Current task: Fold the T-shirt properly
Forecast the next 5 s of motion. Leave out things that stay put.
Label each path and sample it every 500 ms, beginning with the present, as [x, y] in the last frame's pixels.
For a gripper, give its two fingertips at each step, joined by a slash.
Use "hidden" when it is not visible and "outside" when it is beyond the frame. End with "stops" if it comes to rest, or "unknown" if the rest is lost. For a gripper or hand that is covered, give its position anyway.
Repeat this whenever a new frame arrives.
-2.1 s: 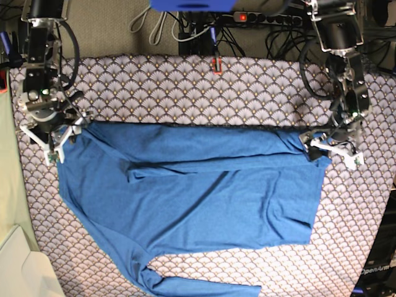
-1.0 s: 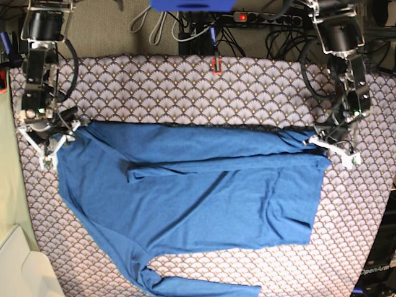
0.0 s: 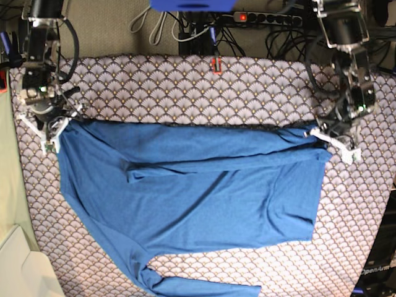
blue long-sleeved T-shirt: [188, 189] [192, 186] [196, 182] [198, 181] [198, 180] [197, 177] [195, 172] [194, 166] [192, 158] [192, 152] [191, 146]
robot's left gripper: [319, 139]/[318, 139] [331, 122]/[329, 122] [334, 123]/[332, 123] [334, 123]/[332, 123] [333, 123]/[331, 124] [331, 123]/[330, 123] [333, 123]/[331, 124] [335, 121]/[333, 121] [334, 117]/[332, 117] [343, 111]/[341, 111] [342, 105]/[341, 105]
robot's right gripper: [61, 129]/[60, 129] [62, 111]/[61, 111] [78, 125]/[65, 129] [82, 135]/[62, 140] [74, 129]/[73, 129] [63, 118]/[62, 118] [64, 104]/[63, 105] [61, 95]/[60, 95] [58, 86]/[57, 86] [57, 81]/[56, 82] [53, 75]/[52, 75]

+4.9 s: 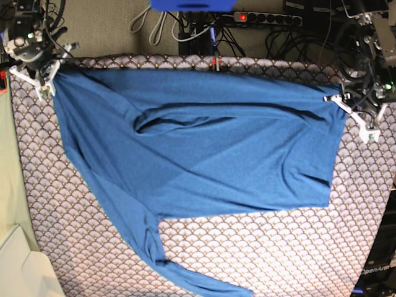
robot's left gripper: [342, 105]/[341, 106] [339, 92]/[338, 92] [344, 93]/[336, 94] [350, 95]/[332, 98] [365, 118]/[346, 121] [364, 152]/[344, 156] [357, 177]/[339, 185] [348, 180]/[330, 186] stops
robot's right gripper: [53, 74]/[52, 75] [54, 74]/[53, 74] [56, 73]/[52, 75] [43, 80]/[28, 83] [44, 99]/[29, 101] [69, 172]/[54, 176] [87, 173]/[74, 177] [94, 194]/[80, 198] [103, 193]/[90, 197] [114, 195]/[101, 198] [110, 194]/[97, 197]

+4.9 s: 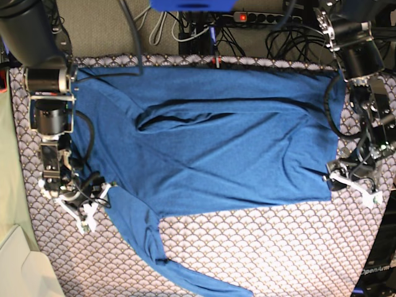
blue long-sleeved T-shirt: [191, 143] [191, 143] [191, 143] [191, 143] [191, 143] [191, 144] [189, 141] [188, 133] [185, 128] [183, 124] [182, 121]
robot's left gripper: [347, 182]/[329, 188] [350, 189]/[332, 195] [333, 184]/[316, 190] [336, 185]/[320, 193] [328, 188]/[327, 188] [327, 202]/[326, 202] [325, 195]/[325, 196] [335, 181]/[334, 181] [336, 166]/[335, 167] [345, 161]/[344, 161] [342, 141]/[341, 141]
robot's right gripper: [109, 200]/[95, 203] [112, 190]/[103, 192] [108, 190]/[107, 190] [108, 190]/[107, 190] [108, 190]/[107, 190] [97, 191]/[96, 192] [89, 186]/[87, 186] [86, 159]/[85, 159] [83, 139]/[81, 139] [74, 128]/[72, 129] [76, 117]/[74, 118]

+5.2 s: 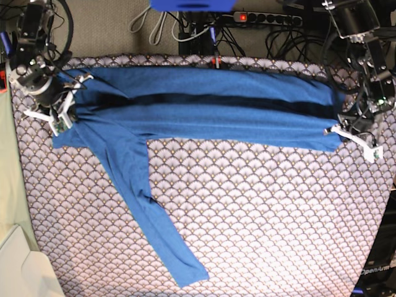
robot's left gripper: [342, 140]/[341, 140] [340, 134]/[340, 134] [345, 127]/[334, 131] [349, 127]/[336, 131] [350, 124]/[337, 128] [352, 123]/[336, 127] [353, 123]/[332, 128] stops
robot's right gripper: [76, 117]/[74, 118] [77, 109]/[76, 110] [78, 105]/[73, 108] [79, 109]/[61, 119] [79, 159]/[61, 171] [131, 205]/[116, 214] [142, 218]/[127, 224] [136, 209]/[120, 212] [143, 204]/[127, 208] [143, 200]/[131, 203] [131, 205]/[130, 205]

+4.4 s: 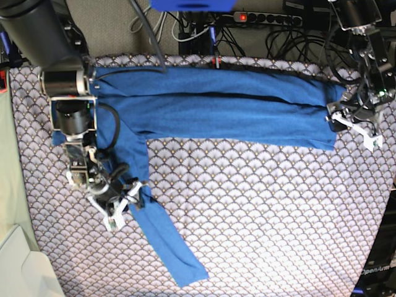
blue long-sleeved T-shirt: [181, 121] [183, 120] [184, 119] [189, 117] [192, 115] [194, 113] stops
robot's left gripper: [352, 123]/[331, 129] [352, 123]/[331, 129] [352, 123]/[331, 129] [355, 134]/[334, 140] [357, 141]/[335, 146] [357, 140]/[335, 145] [358, 143]/[336, 148] [358, 144]/[336, 149] [347, 169]/[325, 175] [257, 213]/[230, 209] [181, 187]/[158, 175]
robot's right gripper: [143, 203]/[130, 206] [132, 203]/[131, 203] [137, 203]/[135, 203] [152, 179]/[151, 180] [201, 125]/[200, 126] [214, 103]/[213, 104] [234, 89]/[232, 91] [235, 92]/[232, 95] [245, 90]/[228, 106] [168, 115]/[149, 126] [124, 124]/[104, 132]

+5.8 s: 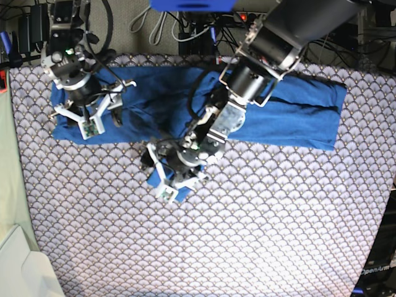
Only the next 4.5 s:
robot's left gripper: [167, 179]/[145, 166] [160, 172]/[144, 161] [155, 170]/[155, 169] [175, 185]/[175, 184] [256, 182]/[256, 182] [311, 145]/[310, 145] [336, 134]/[335, 134] [341, 122]/[341, 122] [341, 121]/[339, 121] [345, 121]/[326, 117]
robot's right gripper: [120, 124]/[101, 131] [120, 125]/[101, 132] [120, 125]/[101, 132] [121, 125]/[101, 133] [121, 131]/[102, 138] [128, 132]/[108, 139] stops

